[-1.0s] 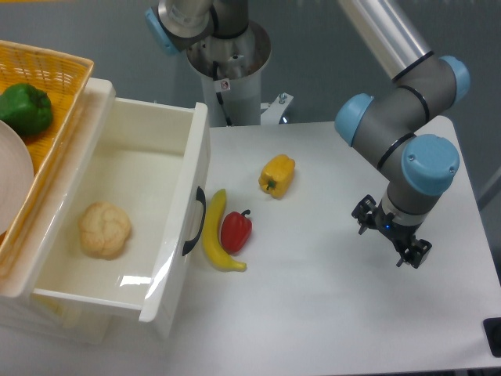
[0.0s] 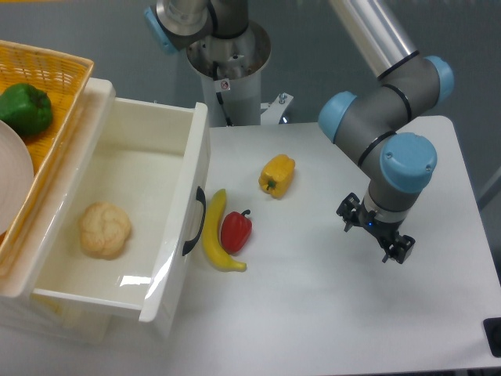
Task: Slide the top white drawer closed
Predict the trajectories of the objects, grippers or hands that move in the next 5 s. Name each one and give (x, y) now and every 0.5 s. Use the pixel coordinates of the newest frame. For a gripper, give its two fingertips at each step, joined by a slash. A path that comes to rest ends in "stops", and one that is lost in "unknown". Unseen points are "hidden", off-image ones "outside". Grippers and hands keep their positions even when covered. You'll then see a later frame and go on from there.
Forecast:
white drawer with black handle: (125, 211) (125, 211) (125, 211) (125, 211) (125, 211) (125, 211) (125, 211) (118, 211) (110, 209) (103, 209) (94, 208)
round bread roll: (104, 230) (104, 230) (104, 230) (104, 230) (104, 230) (104, 230) (103, 230) (96, 230) (83, 228) (68, 224) (49, 220)
gripper: (384, 257)/(349, 229) (377, 256)/(337, 234) (323, 259)/(305, 253) (266, 247)/(265, 247) (240, 234)/(240, 234) (222, 225)/(222, 225) (207, 220)/(207, 220) (197, 220)/(197, 220) (182, 218)/(182, 218) (165, 212)/(165, 212) (146, 210)/(146, 210)

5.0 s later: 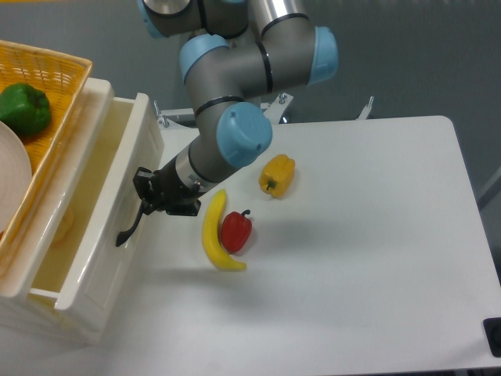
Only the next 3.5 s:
white drawer with black handle: (94, 208) (85, 207) (77, 207) stops
gripper: (146, 210)/(146, 210) (128, 208)/(128, 208) (117, 213)/(117, 213) (123, 215)/(123, 215) (188, 233)/(182, 231) (271, 263)/(252, 259) (341, 267)/(297, 258) (395, 257)/(353, 235)

